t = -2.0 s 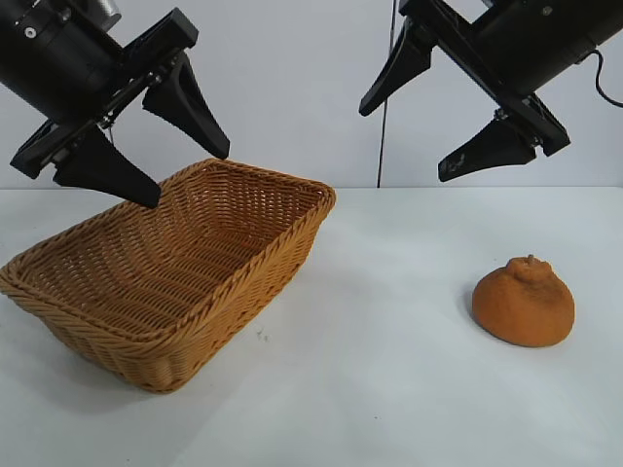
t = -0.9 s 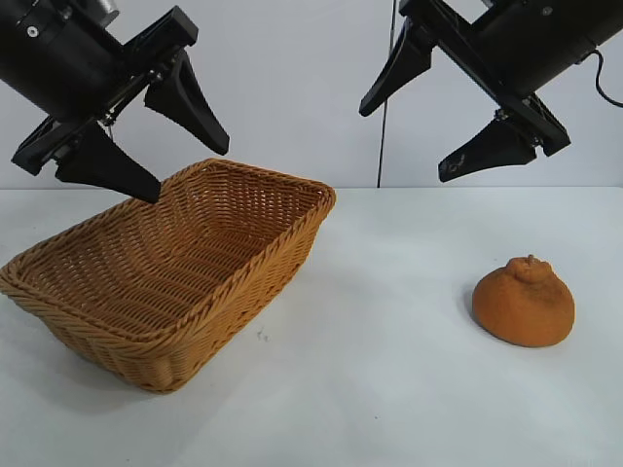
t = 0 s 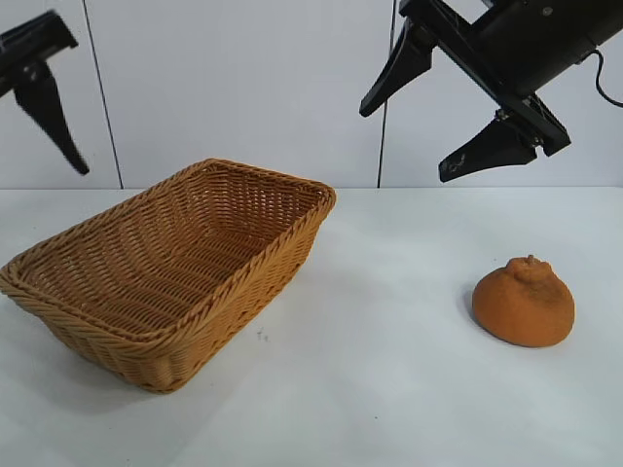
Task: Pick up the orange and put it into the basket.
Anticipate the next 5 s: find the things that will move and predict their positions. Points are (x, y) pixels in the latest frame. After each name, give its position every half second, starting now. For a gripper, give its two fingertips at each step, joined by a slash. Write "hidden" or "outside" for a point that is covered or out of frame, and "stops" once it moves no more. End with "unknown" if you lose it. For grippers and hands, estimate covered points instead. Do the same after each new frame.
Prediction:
brown wicker basket: (167, 271) (167, 271) (167, 271) (171, 269) (198, 251) (225, 233) (242, 245) (253, 273) (259, 290) stops
left gripper: (86, 172)/(0, 224) (71, 205)/(0, 258) (80, 268)/(1, 327) (97, 325)/(21, 383) (101, 290)/(54, 324) (106, 254)/(88, 265) (126, 231)/(104, 229) (137, 255)/(114, 250) (153, 275)/(124, 270) (164, 241)/(81, 253) (67, 158)/(3, 152)

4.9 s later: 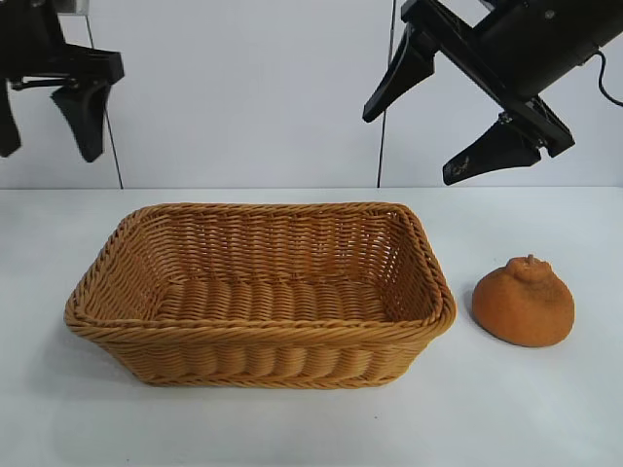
plush orange: (523, 303) (523, 303) (523, 303) (523, 303) (523, 303) (523, 303) (523, 303) (525, 300) (531, 262) (539, 165) (434, 120)
right gripper: (366, 120)/(445, 181) (366, 120)/(445, 182) (365, 122)/(444, 184) (364, 124)/(444, 186) (427, 105)/(516, 148) (506, 96)/(604, 128) (493, 199)/(586, 229) (500, 269)/(562, 277) (515, 250)/(558, 242) (525, 151)/(569, 142) (420, 105)/(468, 94)

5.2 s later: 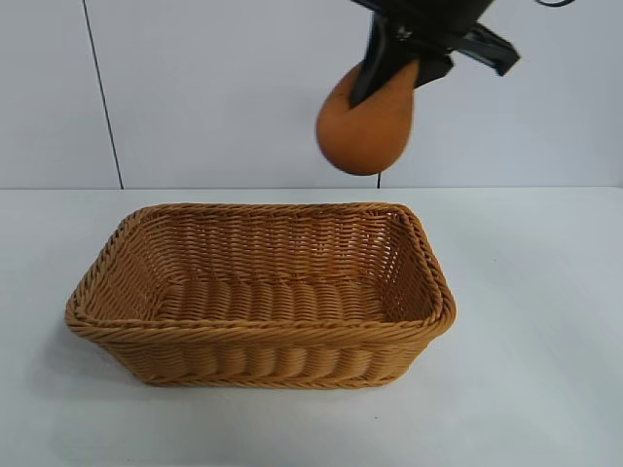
plush orange: (367, 120) (262, 264) (257, 290) stops
right gripper: (352, 105)/(401, 92) (253, 253)/(289, 243) (237, 270)/(301, 264) (248, 204)/(340, 201) (297, 132)/(388, 131) (409, 149)/(472, 152) (528, 176)/(556, 184) (621, 197)/(621, 209) outside outside outside

